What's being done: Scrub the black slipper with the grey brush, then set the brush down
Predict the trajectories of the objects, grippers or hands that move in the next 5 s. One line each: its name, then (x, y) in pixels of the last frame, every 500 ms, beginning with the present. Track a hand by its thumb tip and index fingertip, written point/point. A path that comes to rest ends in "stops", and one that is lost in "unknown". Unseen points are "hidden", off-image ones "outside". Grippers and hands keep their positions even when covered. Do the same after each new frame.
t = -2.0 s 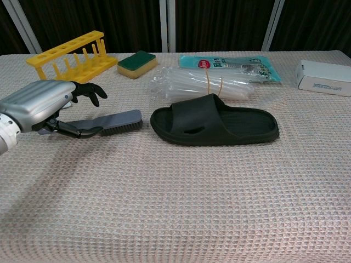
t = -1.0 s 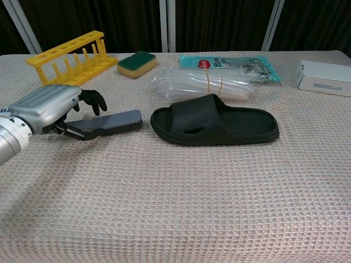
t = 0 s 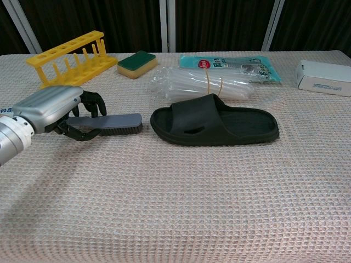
grey brush: (93, 123) (94, 122) (98, 116) (100, 112) (101, 106) (97, 95) (97, 76) (111, 55) (138, 66) (157, 82) (163, 95)
left robot hand: (99, 130)/(105, 115) (99, 129)/(105, 113) (101, 124)/(108, 108) (104, 119)/(110, 103) (104, 114)/(110, 97) (100, 102)/(105, 85) (100, 83)/(105, 66) (111, 61)/(118, 45) (138, 72)/(144, 56) (156, 88)/(162, 73) (162, 100)/(167, 86)
right robot hand: outside outside outside outside outside outside outside (307, 147)/(270, 120) (305, 153)/(269, 127) (304, 157)/(268, 131) (304, 158)/(268, 132)

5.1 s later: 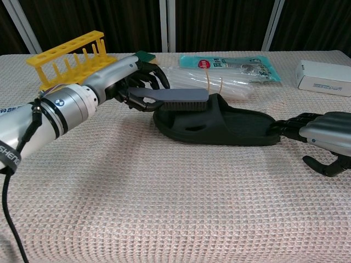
grey brush: (163, 97) (169, 100) (162, 96) (169, 102) (175, 108) (158, 100) (158, 101) (160, 116) (148, 108) (130, 82) (97, 97)
black slipper: (216, 122) (217, 121) (218, 122) (220, 124) (220, 125) (220, 125) (220, 125) (221, 125) (221, 125) (223, 124) (227, 126)
left robot hand: (162, 102)/(168, 88) (166, 104)/(171, 90) (163, 100)/(167, 86) (168, 107)/(173, 93) (171, 112)/(177, 99) (159, 105)/(163, 91) (160, 106)/(163, 92) (156, 121)/(163, 108) (149, 113)/(153, 99) (133, 89)/(135, 72) (101, 105)/(107, 86)
right robot hand: (304, 158)/(268, 132) (304, 160)/(267, 134) (305, 160)/(268, 134) (307, 160)/(269, 134) (307, 160)/(270, 134) (309, 159)/(271, 134) (309, 160)/(271, 135) (310, 160)/(272, 135) (309, 161)/(272, 135) (311, 160)/(274, 134) (313, 152)/(276, 126)

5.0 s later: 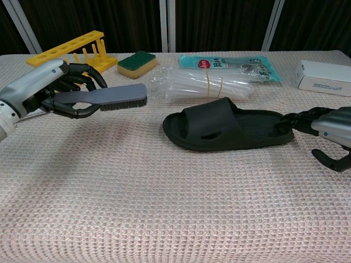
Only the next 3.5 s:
grey brush: (95, 99) (73, 121) (70, 128) (69, 134) stops
left robot hand: (99, 106)/(105, 87) (77, 128)/(87, 111) (75, 136)/(85, 119) (75, 142)/(84, 124) (76, 144)/(82, 125) (76, 144)/(82, 125) (76, 145)/(85, 119) (76, 146)/(90, 110)
right robot hand: (313, 151)/(276, 125) (319, 87)/(287, 42) (343, 65)/(313, 12) (347, 59)/(319, 4) (346, 60)/(318, 6) (345, 62)/(317, 10) (347, 62)/(319, 10) (348, 61)/(320, 9)

